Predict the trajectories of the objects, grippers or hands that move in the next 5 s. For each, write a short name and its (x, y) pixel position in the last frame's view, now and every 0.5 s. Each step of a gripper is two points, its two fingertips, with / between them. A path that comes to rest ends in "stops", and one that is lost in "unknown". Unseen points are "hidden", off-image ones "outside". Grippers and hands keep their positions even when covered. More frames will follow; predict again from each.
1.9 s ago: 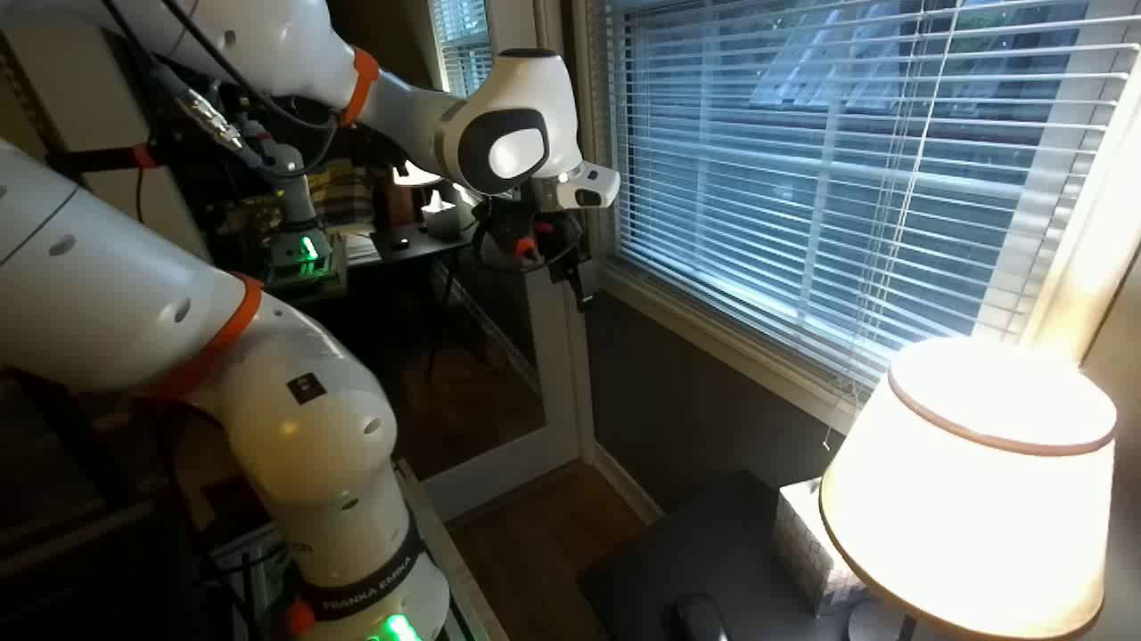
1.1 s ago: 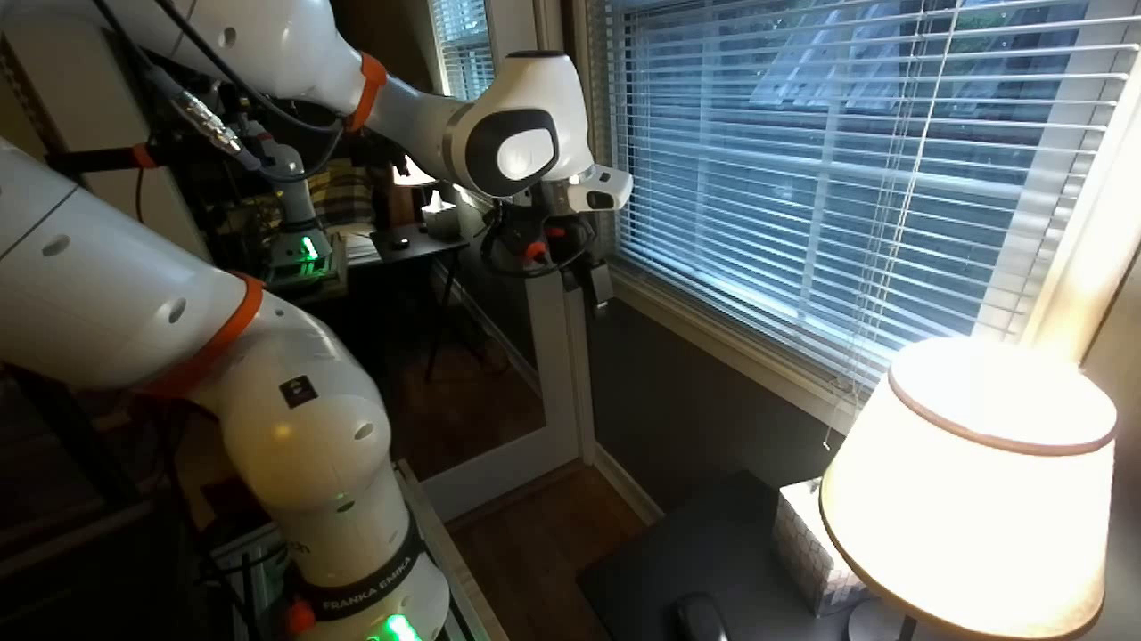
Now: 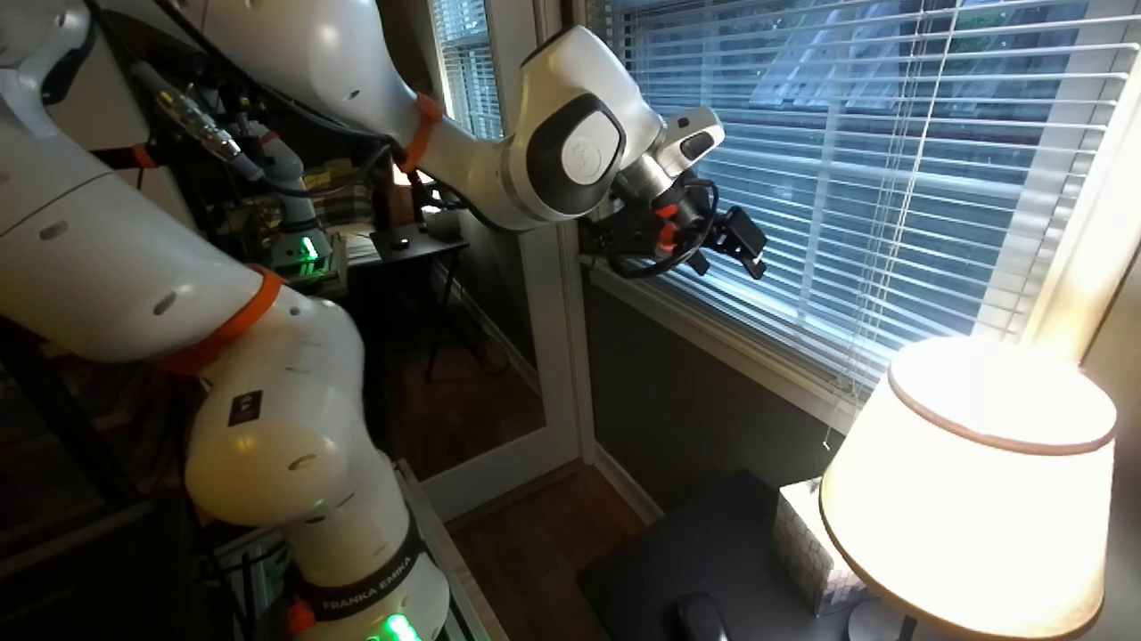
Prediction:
white window blinds: (852, 157) (852, 157) (852, 157) (852, 157) (852, 157) (852, 157) (852, 157) (852, 156) (855, 143) (857, 130) (859, 121)
white pull cord: (882, 214) (882, 214) (882, 214) (882, 214) (882, 214) (882, 217) (881, 221) (880, 225) (868, 234) (856, 243) (848, 249)
gripper: (759, 272)/(706, 271) (774, 259)/(719, 262) (830, 203)/(774, 201) (961, 115)/(891, 114) (962, 110)/(903, 102) (953, 117)/(930, 113) (923, 143)/(922, 143) (927, 203)/(926, 203) (876, 304)/(875, 304) (824, 356)/(823, 355) (821, 360)/(821, 360)

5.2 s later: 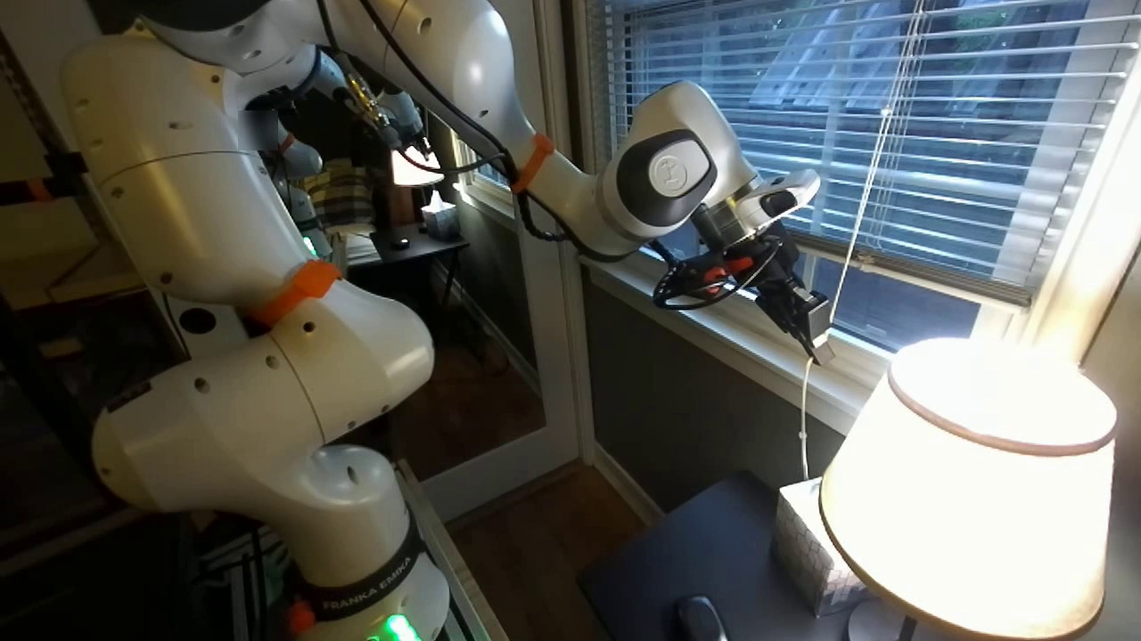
white window blinds: (859, 121) (861, 104) (863, 84) (865, 69) (852, 151) stops
white pull cord: (849, 249) (858, 266) (838, 278) (838, 291) (827, 285) (857, 265) (873, 235) (881, 217) stops
gripper: (825, 363)/(824, 362) (819, 420)/(818, 419) (774, 465)/(774, 464) (740, 505)/(739, 505) (729, 519)/(705, 499) (741, 497)/(697, 466) (743, 490)/(698, 461) (805, 380)/(756, 363) (871, 200)/(814, 206) (881, 161)/(821, 171) (864, 155)/(807, 167)

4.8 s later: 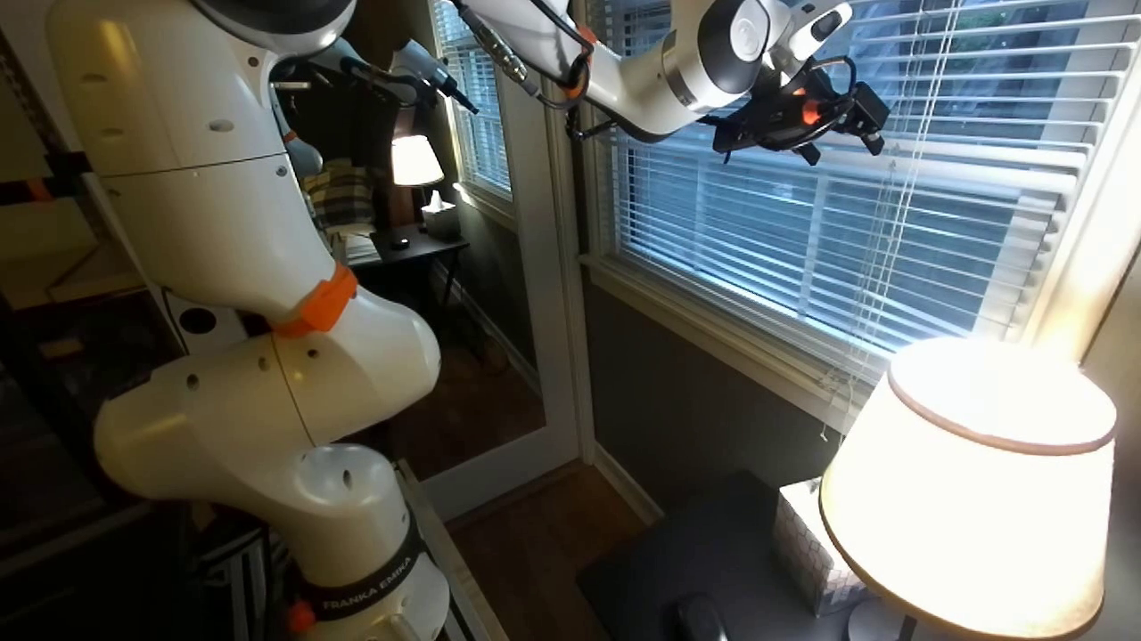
gripper: (877, 152)/(818, 163) (845, 146)/(791, 161) (903, 46)/(840, 76) (905, 13)/(840, 48) outside outside outside outside outside outside outside

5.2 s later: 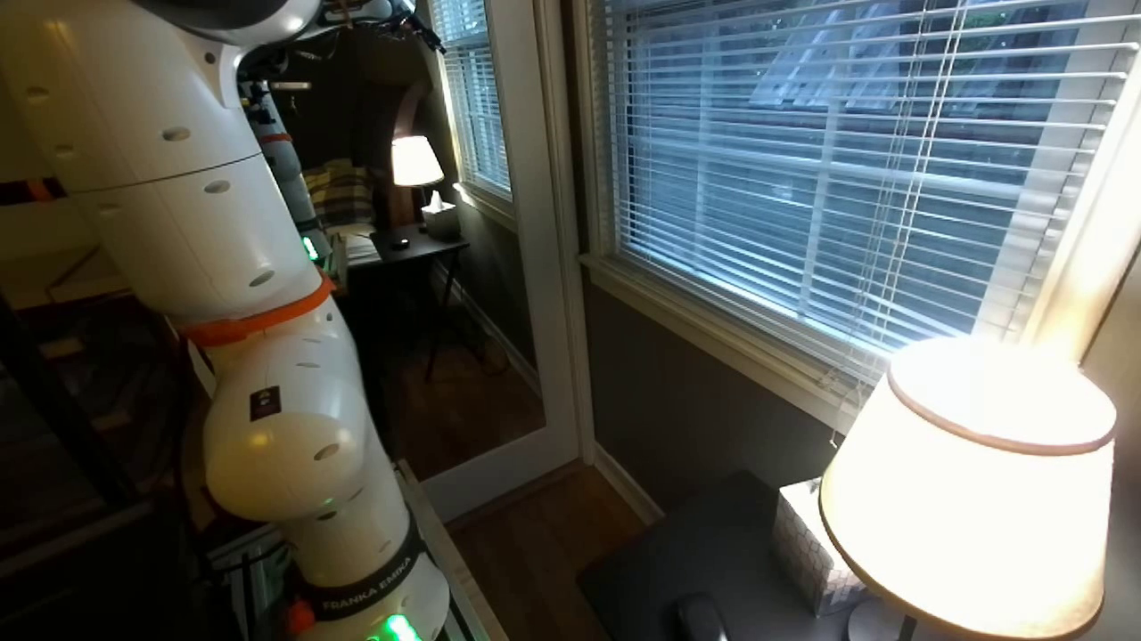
white window blinds: (852, 157) (852, 157) (852, 157) (852, 157) (852, 157) (853, 154) (854, 148) (855, 143) (858, 127) (861, 107) (863, 86)
white pull cord: (882, 214) (882, 214) (882, 214) (883, 215) (885, 216) (888, 222) (894, 233) (899, 244) (899, 260) (897, 278) (868, 303)
gripper: outside outside outside outside outside (996, 11)/(994, 12) (955, 108)/(953, 108) (940, 159)/(939, 159) (945, 167)/(943, 167) (921, 275)/(920, 274) (867, 332)/(866, 332)

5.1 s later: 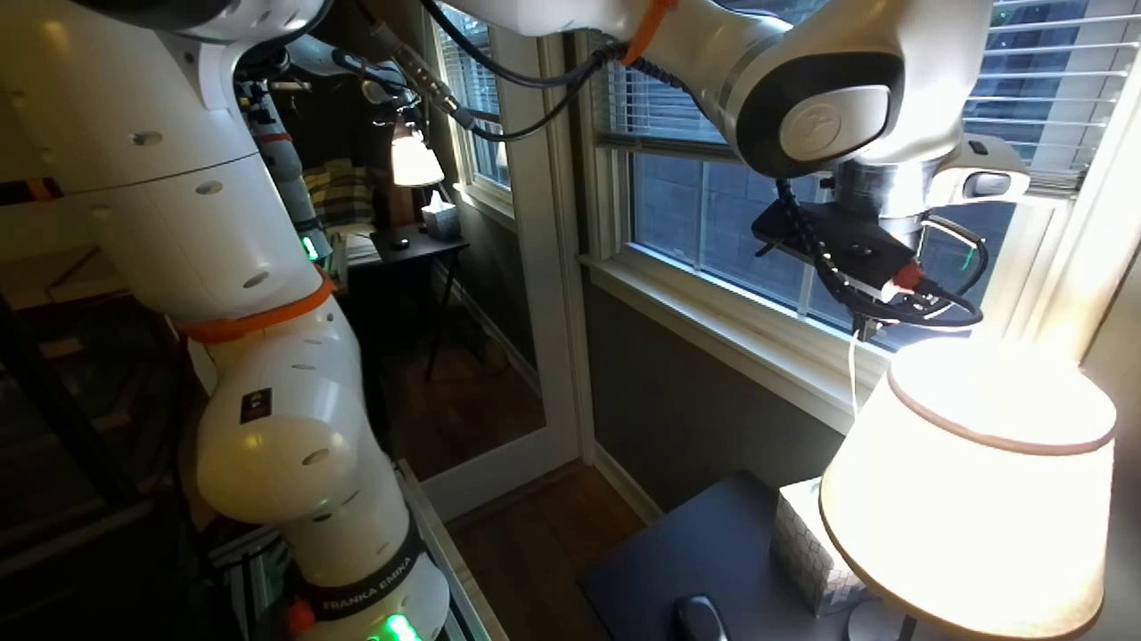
white pull cord: (863, 306) (858, 323) (864, 321) (870, 318) (880, 313) (898, 306) (916, 298) (973, 289) (1055, 289) (1090, 307) (1086, 326)
gripper: (865, 338)/(863, 337) (856, 376)/(854, 376) (851, 364)/(850, 363) (869, 353)/(867, 352) (876, 343)/(874, 342) (898, 325)/(896, 325) (921, 299)/(920, 299) (970, 289)/(968, 289) (1085, 304)/(1083, 304) outside outside

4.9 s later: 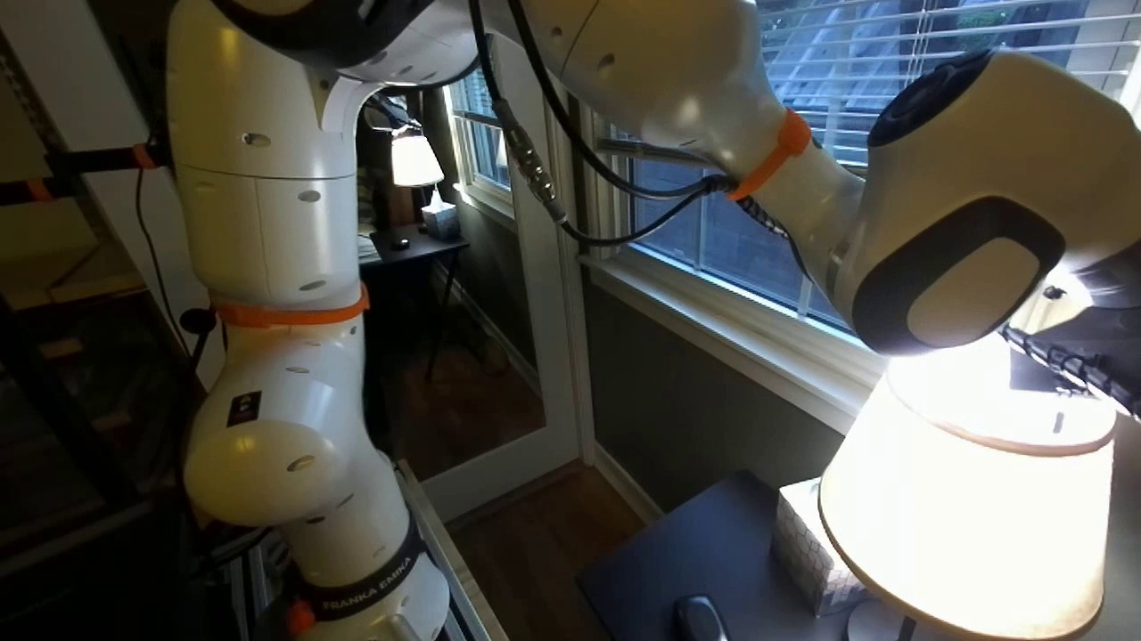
white window blinds: (863, 84) (865, 62) (865, 42) stops
white pull cord: (1087, 324) (1074, 337) (1061, 351) (1053, 353) (1053, 350) (1055, 347) (1061, 339) (1070, 331) (1072, 321) (1052, 309) (946, 288)
gripper: outside outside outside outside outside outside outside outside outside outside outside/(1044, 260)

